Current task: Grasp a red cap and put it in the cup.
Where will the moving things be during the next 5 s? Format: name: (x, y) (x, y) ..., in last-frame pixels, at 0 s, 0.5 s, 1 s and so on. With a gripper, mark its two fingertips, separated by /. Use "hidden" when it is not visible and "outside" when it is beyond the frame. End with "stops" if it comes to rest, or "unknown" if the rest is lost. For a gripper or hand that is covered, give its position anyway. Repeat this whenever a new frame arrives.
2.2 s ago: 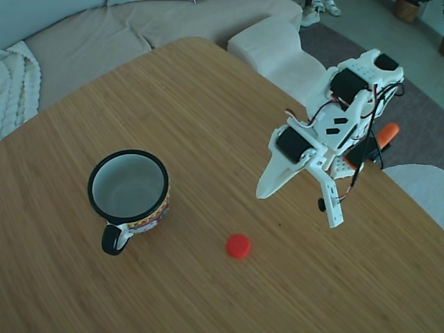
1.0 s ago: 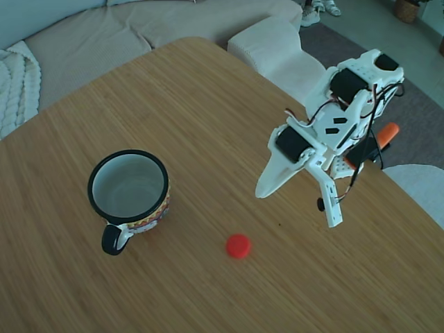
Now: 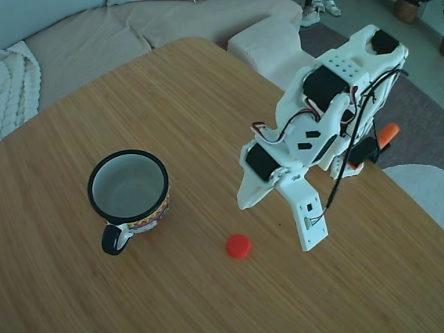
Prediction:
red cap: (238, 246) (238, 246) (238, 246) (238, 246) (238, 246) (238, 246) (238, 246) (239, 244) (241, 242) (242, 239) (237, 226)
gripper: (243, 210)/(243, 210) (239, 214)/(230, 218) (242, 215)/(209, 232) (253, 221)/(221, 243) (249, 232)/(218, 257) (251, 238)/(220, 263) (252, 236)/(221, 261) (253, 236)/(223, 261) (254, 236)/(224, 261) (249, 239)/(237, 248) (239, 231)/(226, 239)

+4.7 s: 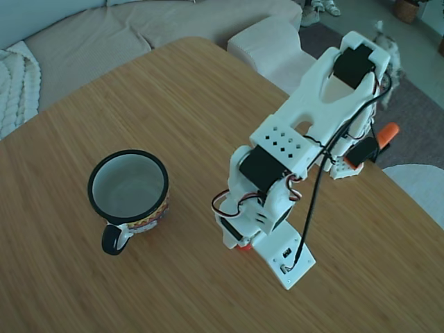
red cap: (243, 239) (233, 218) (217, 170) (203, 141) (180, 149) (149, 162) (136, 173) (131, 175) (132, 191) (133, 204) (132, 204)
gripper: (247, 237)/(235, 246) (237, 220)/(224, 228) (214, 170)/(198, 174) (210, 143)/(194, 144) (181, 148)/(163, 148) (154, 166)/(136, 167) (137, 174)/(120, 175) (133, 176)/(116, 177) (134, 178)/(105, 180) (134, 176)/(85, 179) (139, 167)/(86, 169)

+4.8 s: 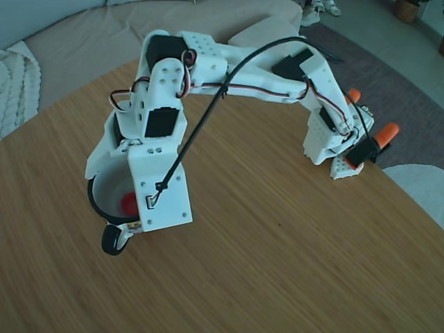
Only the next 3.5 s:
gripper: (138, 175)/(87, 179) (145, 149)/(87, 146) (203, 159)/(149, 167) (232, 167)/(186, 179) (237, 177)/(235, 177) (252, 177)/(251, 177) (258, 182)/(257, 182) (259, 182)/(258, 182)

